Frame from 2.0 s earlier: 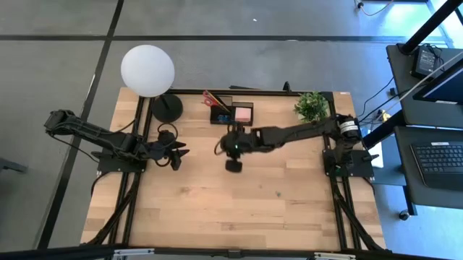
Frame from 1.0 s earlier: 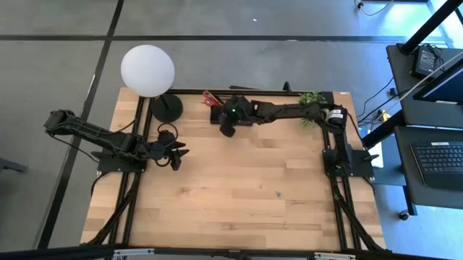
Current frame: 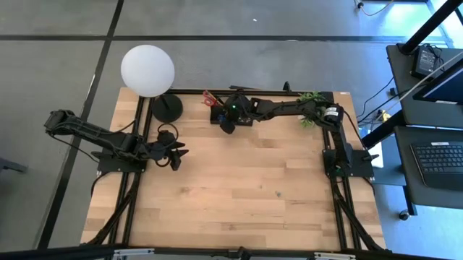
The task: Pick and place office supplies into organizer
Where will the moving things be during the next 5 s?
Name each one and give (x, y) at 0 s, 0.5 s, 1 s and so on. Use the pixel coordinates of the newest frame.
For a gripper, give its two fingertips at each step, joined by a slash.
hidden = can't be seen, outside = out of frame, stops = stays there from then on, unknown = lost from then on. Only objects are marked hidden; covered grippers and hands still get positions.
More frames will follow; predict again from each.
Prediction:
robot's right gripper: (225, 115)/(226, 113) (224, 116)/(226, 113) (223, 119)/(225, 115) (218, 138)/(220, 130) (225, 180)/(225, 171) (225, 211)/(227, 200) (224, 221)/(226, 210) (231, 232)/(234, 222) stops

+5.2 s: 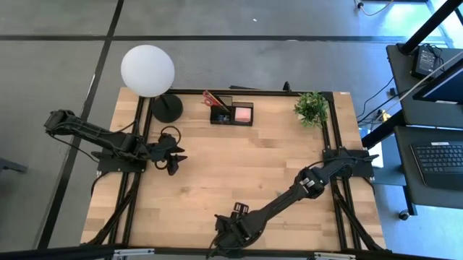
robot's right gripper: (230, 233)/(232, 223) (230, 229)/(232, 224) (230, 228)/(231, 225) (235, 221)/(236, 217) (229, 199)/(230, 196) (223, 165)/(223, 162) (219, 126)/(220, 123) (220, 114)/(220, 111) (221, 117)/(221, 115) stops

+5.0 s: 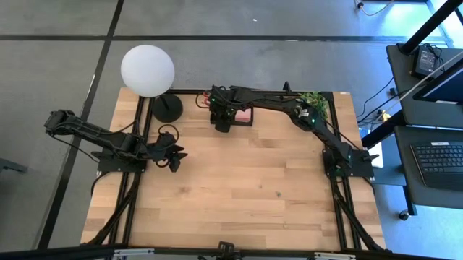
robot's right gripper: (221, 117)/(222, 115) (221, 119)/(223, 114) (229, 138)/(230, 133) (235, 165)/(236, 159) (249, 168)/(251, 161) (281, 177)/(286, 172) (280, 193)/(285, 189) (279, 195)/(283, 191) (276, 198)/(283, 191) stops

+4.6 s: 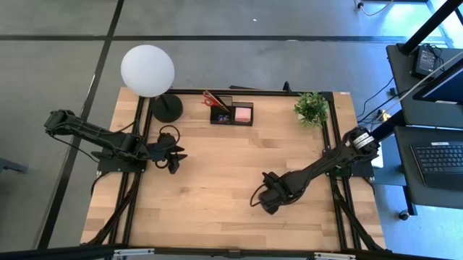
robot's right gripper: (276, 198)/(282, 192) (277, 200)/(283, 194) (276, 198)/(282, 192) (275, 196)/(280, 191) (276, 195)/(280, 190) (277, 196)/(280, 191) (277, 195)/(279, 193) (267, 193)/(269, 190) (231, 151)/(233, 149) (221, 120)/(223, 118) (223, 120)/(225, 118)

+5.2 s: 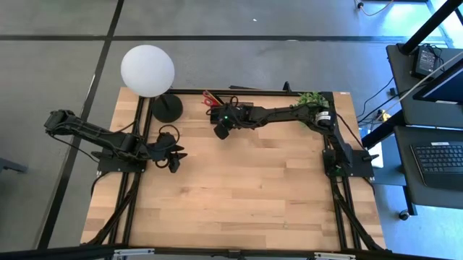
robot's right gripper: (224, 121)/(226, 119) (224, 118)/(226, 116) (224, 117)/(227, 115) (223, 119)/(226, 116) (233, 150)/(236, 145) (259, 205)/(261, 200) (283, 226)/(289, 226) (285, 227)/(290, 226) (279, 231)/(288, 229) (278, 233)/(288, 232) (282, 230)/(293, 229)

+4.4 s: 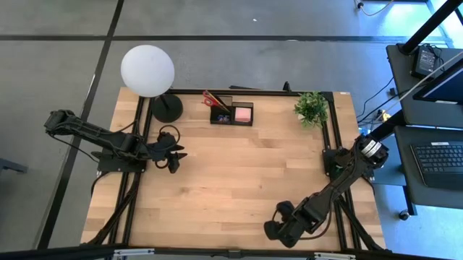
robot's right gripper: (276, 235)/(285, 233) (284, 229)/(294, 228) (283, 228)/(293, 227) (279, 223)/(289, 223) (280, 228)/(290, 227) (280, 227)/(290, 226) (281, 227)/(290, 226) (282, 227)/(287, 226) (283, 230)/(288, 229) (287, 235)/(291, 232) (290, 232)/(293, 227)

